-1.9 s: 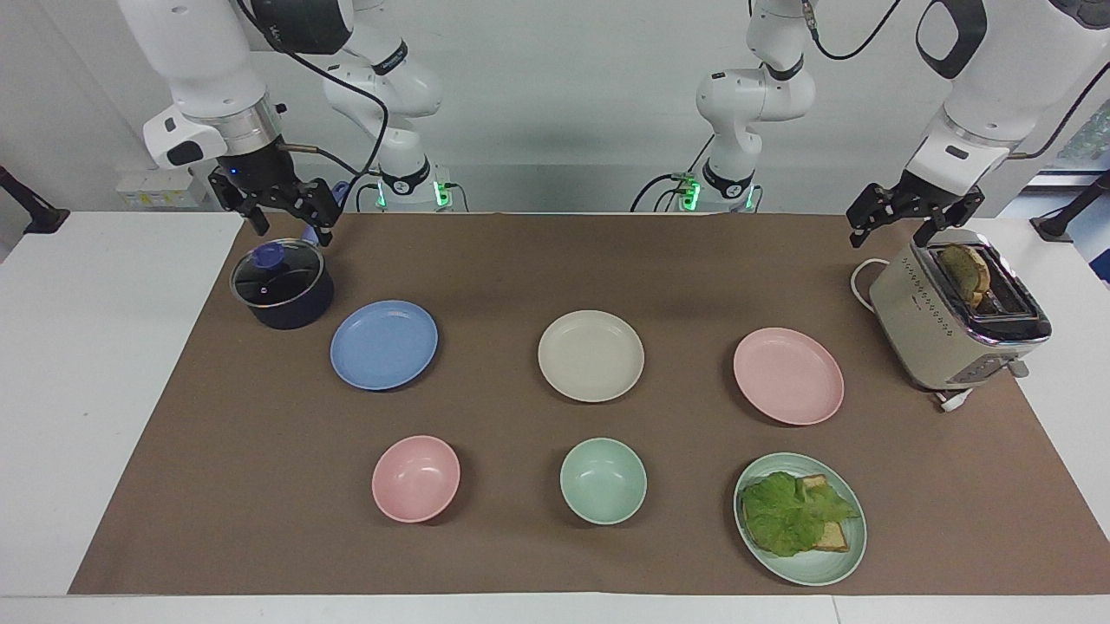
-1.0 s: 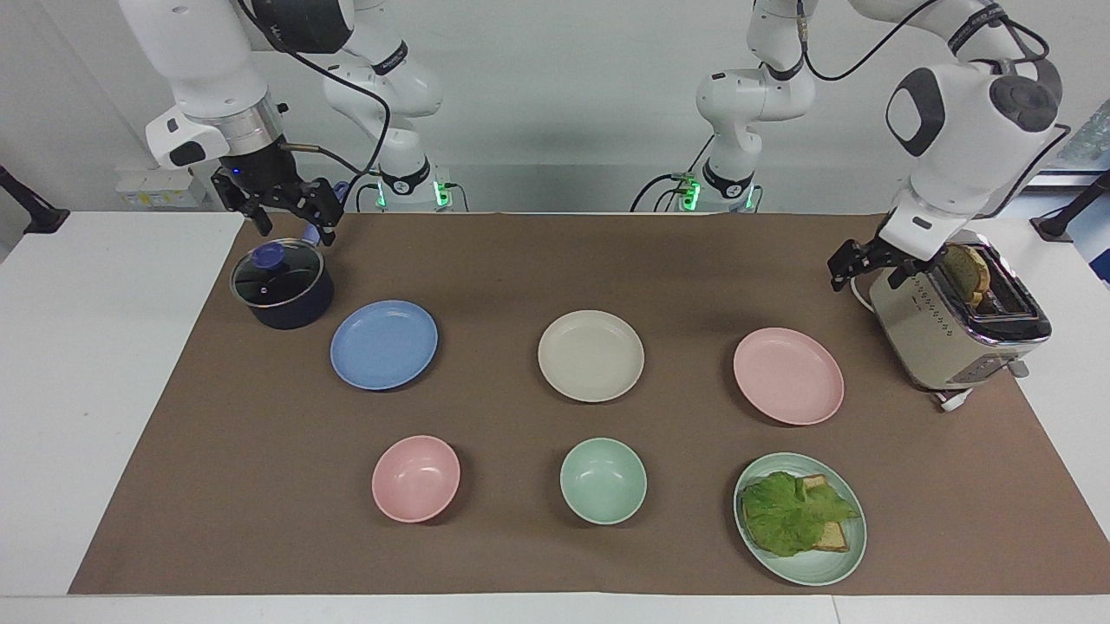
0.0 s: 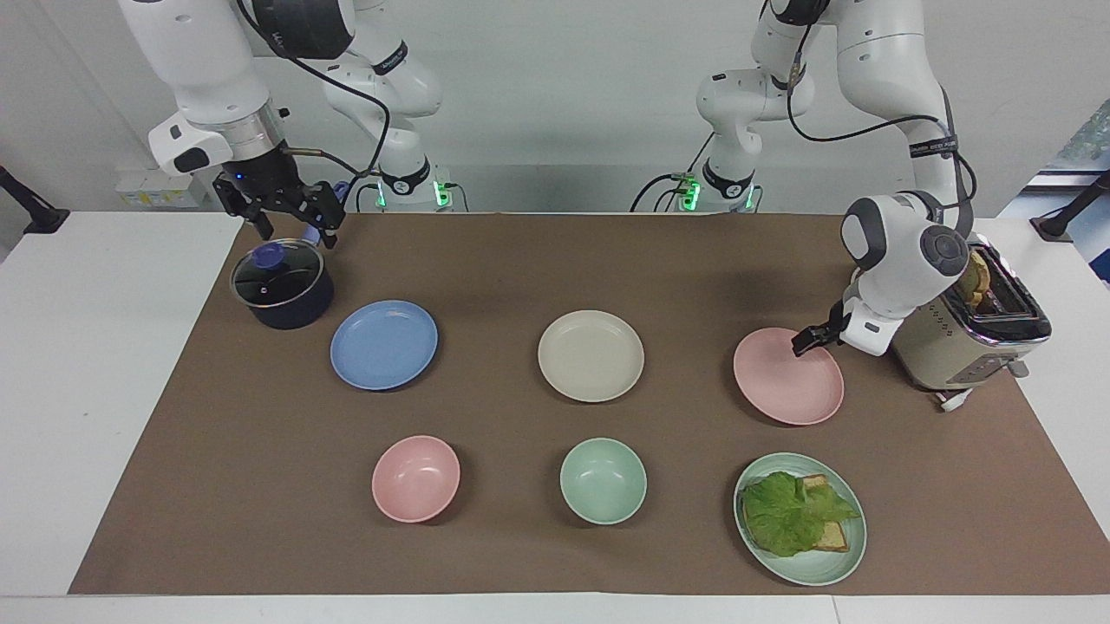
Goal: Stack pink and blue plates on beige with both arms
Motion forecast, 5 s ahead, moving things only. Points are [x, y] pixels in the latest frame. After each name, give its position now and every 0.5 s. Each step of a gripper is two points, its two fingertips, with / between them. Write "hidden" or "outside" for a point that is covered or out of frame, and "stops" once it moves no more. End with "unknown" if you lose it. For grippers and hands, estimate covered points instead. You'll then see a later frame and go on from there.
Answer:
pink plate: [787, 374] [786, 373] [776, 359] [754, 344] [685, 336] [609, 349] [591, 355] stops
robot's left gripper: [801, 352]/[840, 340] [809, 350]/[830, 342] [818, 338]/[820, 337] [809, 318]/[811, 318] [692, 319]/[694, 319] [646, 339]/[651, 338] [648, 347]/[686, 340] [749, 359]/[795, 353] [832, 316]/[885, 313] [859, 287]/[917, 286] [859, 289]/[917, 286]
robot's right gripper: [270, 234]/[329, 243] [270, 234]/[329, 242] [269, 234]/[328, 242] [268, 234]/[328, 242] [266, 235]/[325, 242] [265, 235]/[325, 242] [265, 237]/[324, 244] [282, 288]/[338, 291] [301, 329]/[347, 332] [319, 344]/[355, 346] [325, 347]/[358, 348]

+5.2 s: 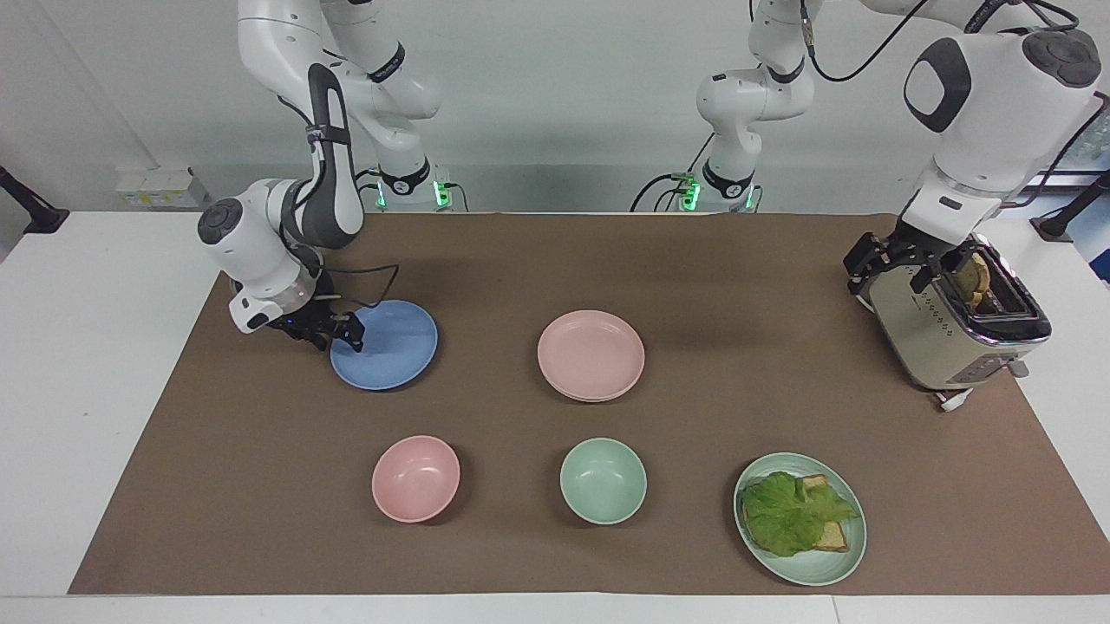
blue plate: [383, 343] [388, 343] [390, 350] [452, 345] [531, 344] [572, 347] [584, 348] stops
robot's right gripper: [323, 347]/[356, 347] [338, 347]/[345, 347] [334, 342]/[337, 342] [397, 345]/[399, 344] [479, 341]/[481, 341] [523, 342]/[525, 341] [528, 346]/[530, 345] [537, 342]/[540, 342] [521, 344]/[551, 340] [455, 339]/[503, 337] [349, 304]/[403, 308]

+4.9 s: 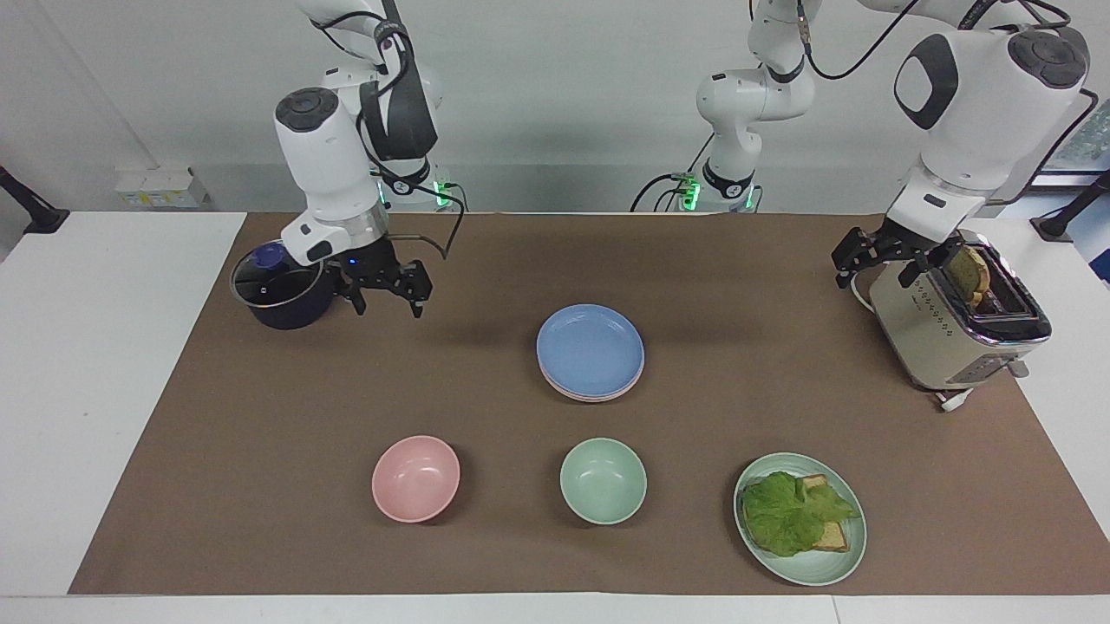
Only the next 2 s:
robot's right gripper: [363, 310]/[416, 313] [276, 253]/[335, 261] [271, 217]/[331, 224] stops

